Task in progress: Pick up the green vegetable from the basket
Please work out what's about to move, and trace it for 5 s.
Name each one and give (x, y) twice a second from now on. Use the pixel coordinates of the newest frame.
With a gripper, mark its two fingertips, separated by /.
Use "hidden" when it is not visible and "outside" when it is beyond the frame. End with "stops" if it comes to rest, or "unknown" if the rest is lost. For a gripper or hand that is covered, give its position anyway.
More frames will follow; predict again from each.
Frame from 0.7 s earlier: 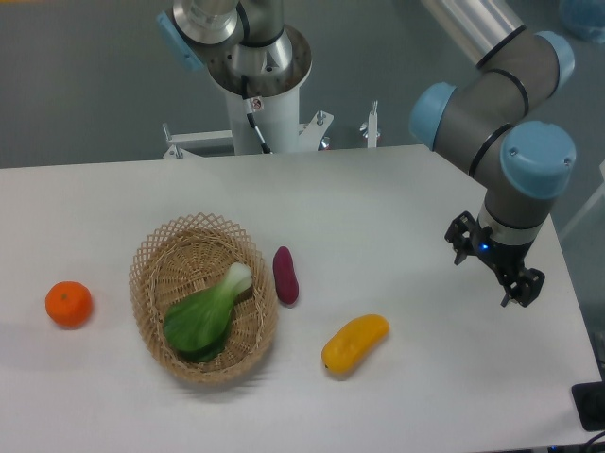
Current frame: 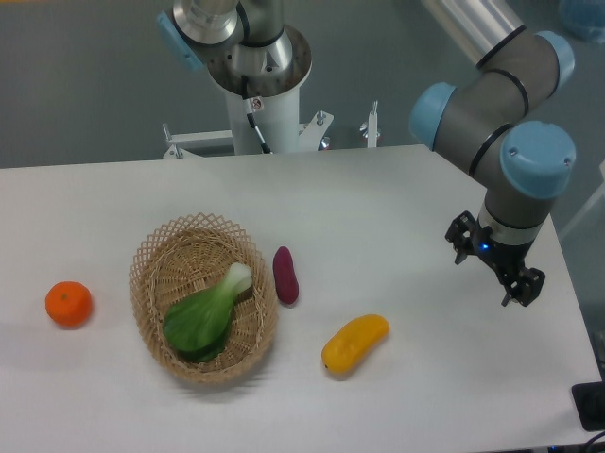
green bok choy: (205, 316) (205, 316) (205, 316) (205, 316) (205, 316) (205, 316) (205, 316) (205, 316) (205, 316) (204, 315) (222, 320)
gripper: (507, 302)/(464, 263) (482, 297)/(438, 260) (422, 308)/(380, 270) (362, 313)/(326, 274) (310, 311)/(275, 272) (278, 297)/(240, 263) (251, 295)/(212, 264) (248, 306)/(209, 278) (241, 305)/(212, 285) (231, 299)/(222, 293) (242, 300)/(232, 294)

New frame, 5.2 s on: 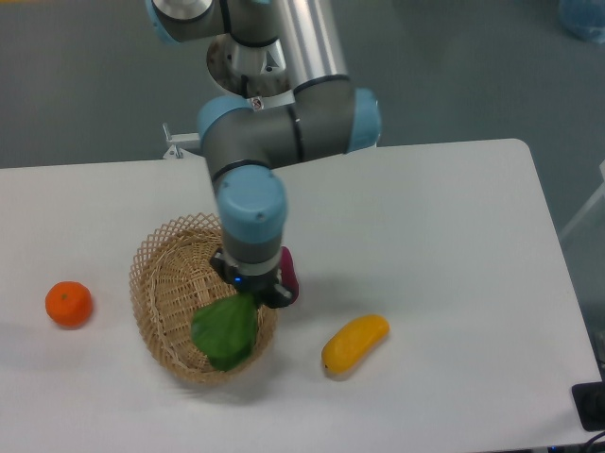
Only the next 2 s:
green bok choy: (232, 322) (302, 329) (385, 325) (427, 319) (435, 318)
gripper: (258, 302)/(247, 296) (318, 308)/(306, 302) (411, 306)/(399, 300) (460, 300)/(447, 293) (461, 301)/(448, 294)

